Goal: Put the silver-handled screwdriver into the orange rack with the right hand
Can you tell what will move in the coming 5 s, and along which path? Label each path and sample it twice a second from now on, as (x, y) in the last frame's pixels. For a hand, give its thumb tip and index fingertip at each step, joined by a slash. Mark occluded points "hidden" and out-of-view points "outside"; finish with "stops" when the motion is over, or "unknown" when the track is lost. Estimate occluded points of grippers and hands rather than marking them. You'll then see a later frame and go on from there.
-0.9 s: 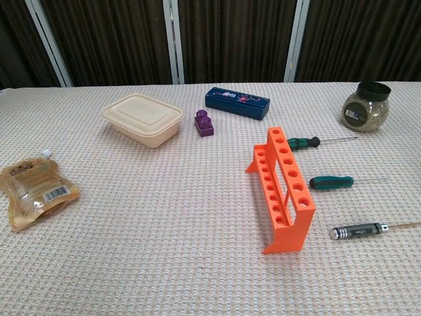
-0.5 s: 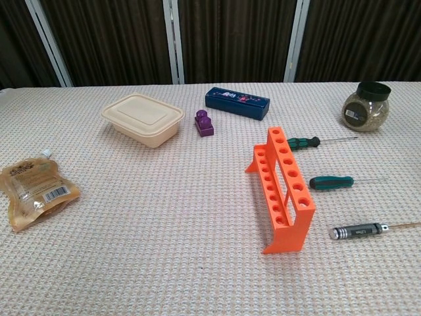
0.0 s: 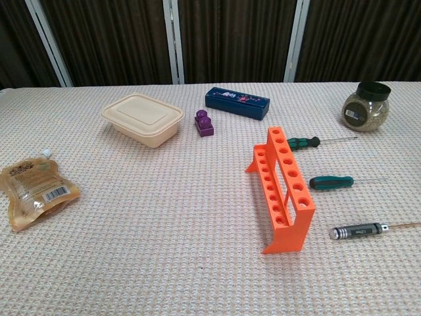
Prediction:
silver-handled screwdriver: (370, 230) (370, 230) (370, 230) (370, 230) (370, 230) (370, 230) (370, 231) (367, 211) (361, 167) (341, 119) (317, 102)
five-fingered robot hand: outside outside (405, 237)/(368, 194) (373, 236)/(348, 207) (355, 235)/(339, 216) (354, 241)/(339, 224) (351, 242)/(340, 227) (354, 224)/(345, 209) (355, 168)/(349, 147) (344, 100)/(338, 81) (321, 74)/(315, 61)

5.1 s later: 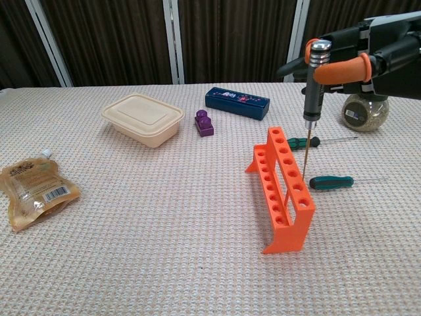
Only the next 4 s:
silver-handled screwdriver: (312, 102) (307, 109) (301, 111) (299, 136) (294, 152) (291, 164) (291, 169) (274, 175) (277, 175)
five-fingered robot hand: (315, 74)/(310, 63) (307, 83)/(302, 69) (302, 86)/(297, 71) (297, 119)/(292, 102) (291, 138)/(287, 120) (285, 150)/(284, 131) (284, 155)/(282, 136) (289, 164)/(284, 138) (298, 136)/(284, 108)

